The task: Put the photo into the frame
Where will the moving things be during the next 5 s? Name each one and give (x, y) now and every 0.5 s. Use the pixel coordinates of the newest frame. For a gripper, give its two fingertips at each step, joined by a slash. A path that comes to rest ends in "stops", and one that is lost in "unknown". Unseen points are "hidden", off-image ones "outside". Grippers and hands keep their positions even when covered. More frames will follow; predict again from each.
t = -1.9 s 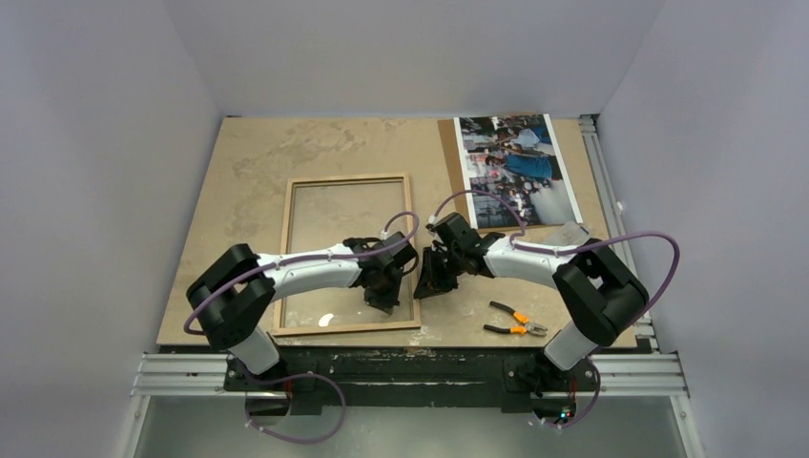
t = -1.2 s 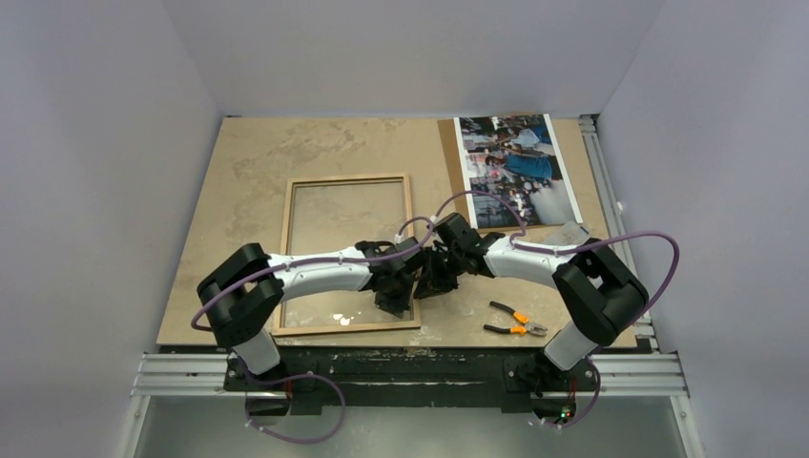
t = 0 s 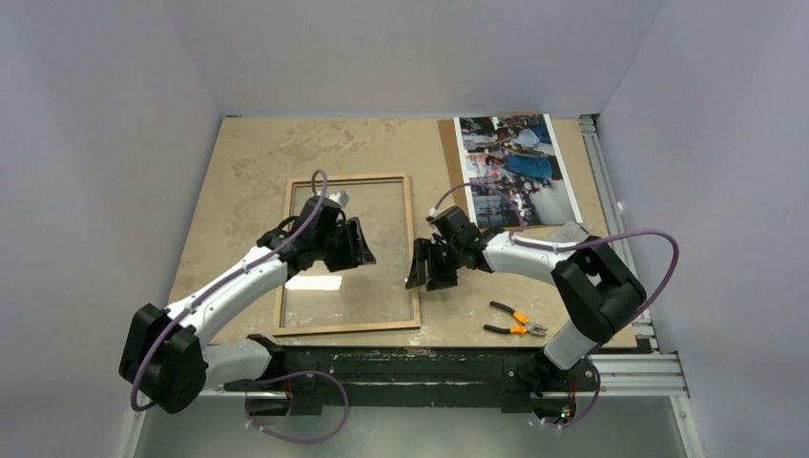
printed photo: (516, 170) (517, 170) (518, 170) (515, 171) (488, 180) (483, 182) (482, 182) (482, 182) (476, 181) stops
brown backing board: (501, 173) (502, 173) (504, 172) (502, 174) (478, 183) (473, 185) stops
robot's left gripper: (360, 264)/(374, 260) (358, 252)/(385, 246) (361, 256)/(388, 251) (361, 258)/(388, 253) (366, 262)/(392, 256) (402, 230)/(424, 223) (439, 221)/(442, 221) (429, 232)/(429, 232) (426, 235)/(426, 235) stops
robot's right gripper: (409, 285)/(425, 287) (434, 208)/(466, 209) (462, 217)/(491, 217) (473, 216)/(482, 217) (434, 225)/(436, 225) (458, 210)/(476, 216) (516, 205)/(537, 223) (526, 203)/(548, 220) (518, 195)/(534, 213) (515, 194)/(526, 211) (517, 190)/(527, 206)

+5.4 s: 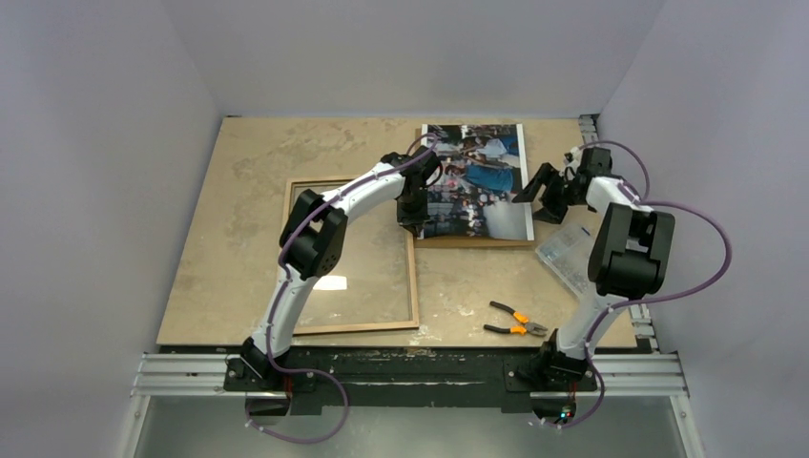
robot's left gripper: (420, 235)/(420, 235) (419, 236)/(419, 236) (433, 236)/(433, 236) (440, 230)/(447, 229) (420, 209)/(440, 206) (418, 218)/(438, 216) (423, 227)/(439, 225) (427, 229)/(437, 228) stops
robot's right gripper: (513, 200)/(528, 214) (506, 211)/(528, 221) (505, 210)/(528, 219) (495, 214)/(517, 224) (485, 218)/(505, 230) (510, 213)/(532, 227) (513, 198)/(529, 215) (515, 193)/(520, 209) (514, 192)/(519, 208) (520, 177)/(526, 194) (518, 175)/(519, 182)

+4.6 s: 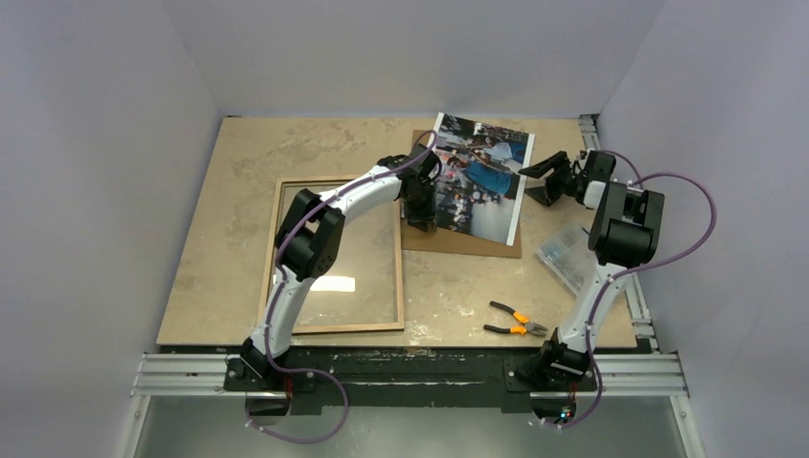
printed photo: (474, 176) (466, 175) (455, 176) (453, 175) (460, 178) (491, 189) (499, 199) stops
wooden picture frame: (332, 253) (332, 253) (332, 253) (332, 253) (332, 253) (332, 253) (332, 253) (347, 254) (369, 255) (378, 256) (381, 256)
brown backing board: (463, 191) (462, 191) (460, 191) (460, 191) (460, 191) (460, 191) (460, 191) (468, 190) (477, 187) stops
robot's left gripper: (430, 230)/(435, 229) (431, 231)/(436, 231) (432, 232)/(436, 231) (432, 232)/(437, 231) (420, 214)/(437, 211) (383, 230)/(401, 228) (391, 259)/(400, 260) (409, 262)/(414, 263) (431, 264)/(435, 264) (438, 264)/(457, 266) (400, 235)/(419, 231)
robot's right gripper: (521, 173)/(525, 189) (515, 175)/(516, 180) (503, 179)/(503, 183) (487, 186)/(487, 186) (493, 183)/(493, 183) (510, 176)/(510, 176) (517, 178)/(517, 178) stops

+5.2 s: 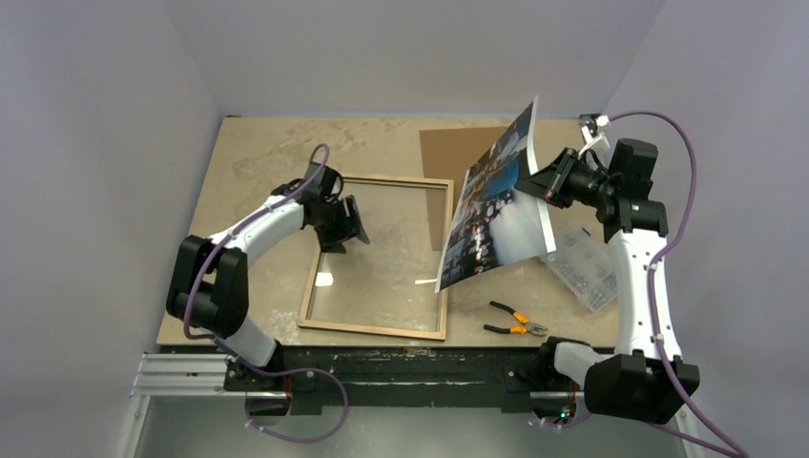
printed photo: (497, 206) (496, 213) (494, 213) (495, 213) (495, 213) (496, 210) (486, 209) (449, 204) (440, 169) (474, 174) (475, 224)
wooden picture frame: (382, 256) (382, 256) (382, 256) (385, 255) (388, 253) (400, 251) stops
robot's left gripper: (349, 250)/(367, 242) (292, 266)/(312, 262) (297, 266)/(315, 263) (314, 269)/(329, 266) (321, 271)/(325, 270) (334, 275)/(338, 273) (333, 268)/(348, 261) (318, 234)/(342, 224) (315, 235)/(340, 225) (319, 242)/(344, 231) (327, 244)/(351, 232)
robot's right gripper: (518, 183)/(518, 183) (514, 189)/(514, 189) (514, 190)/(514, 190) (513, 191)/(513, 191) (512, 191)/(512, 191) (505, 190)/(505, 190) (499, 183)/(499, 183) (464, 178)/(464, 178) (457, 148)/(457, 148) (491, 145)/(491, 145) (456, 197)/(456, 197)

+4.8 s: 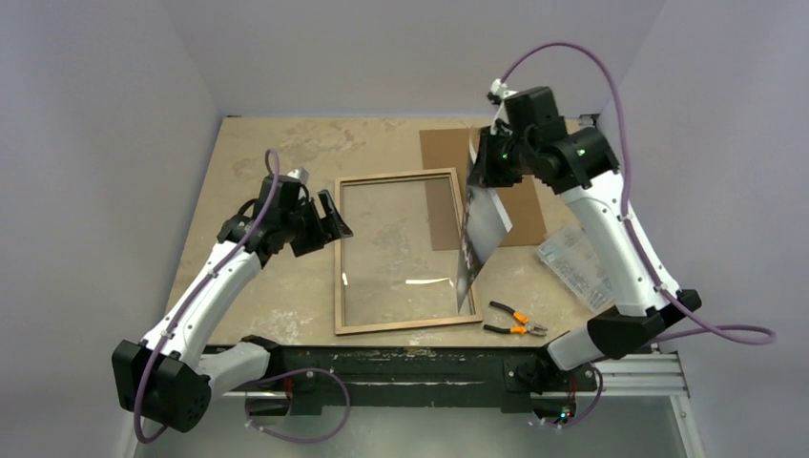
printed photo: (482, 218) (461, 236) (458, 248) (473, 248) (473, 248) (473, 248) (471, 242) (457, 240) (413, 233) (405, 240) (404, 244)
robot's left gripper: (326, 244)/(350, 233) (331, 247)/(354, 235) (340, 252)/(361, 238) (339, 255)/(361, 241) (379, 264)/(399, 254) (415, 272)/(433, 263) (429, 261)/(438, 256) (421, 257)/(421, 257) (362, 234)/(362, 234) (353, 250)/(353, 250) (360, 247)/(360, 247)
robot's right gripper: (470, 178)/(470, 178) (426, 217)/(426, 217) (394, 238)/(411, 235) (414, 229)/(439, 231) (480, 229)/(503, 239) (493, 259)/(516, 272) (493, 254)/(514, 269) (494, 243)/(516, 257) stops

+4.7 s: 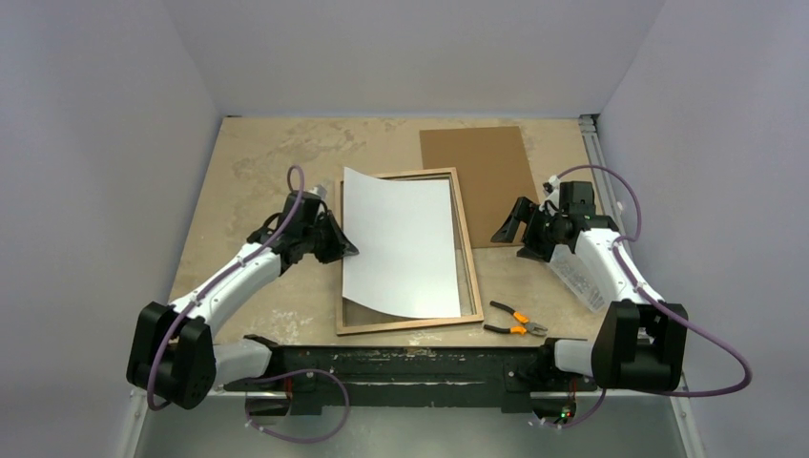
printed photo: (401, 244) (407, 244) (409, 244) (407, 247) (402, 249) (377, 242) (349, 235) stops
wooden picture frame: (403, 251) (403, 251) (403, 251) (403, 251) (401, 250) (377, 243) (349, 237) stops
robot's left gripper: (357, 250)/(357, 250) (365, 250)/(365, 250) (368, 256)/(370, 255) (346, 253)/(375, 244) (327, 255)/(358, 248) (334, 249)/(365, 242) (333, 249)/(364, 242) (346, 247)/(376, 241) (383, 242)/(414, 237) (420, 227)/(451, 221) (429, 230)/(460, 224)
robot's right gripper: (493, 238)/(515, 251) (493, 240)/(514, 253) (492, 240)/(513, 253) (486, 244)/(508, 257) (454, 261)/(476, 269) (418, 256)/(440, 262) (390, 254)/(413, 258) (404, 239)/(428, 244) (490, 200)/(515, 214) (529, 205)/(554, 223) (529, 208)/(554, 224)

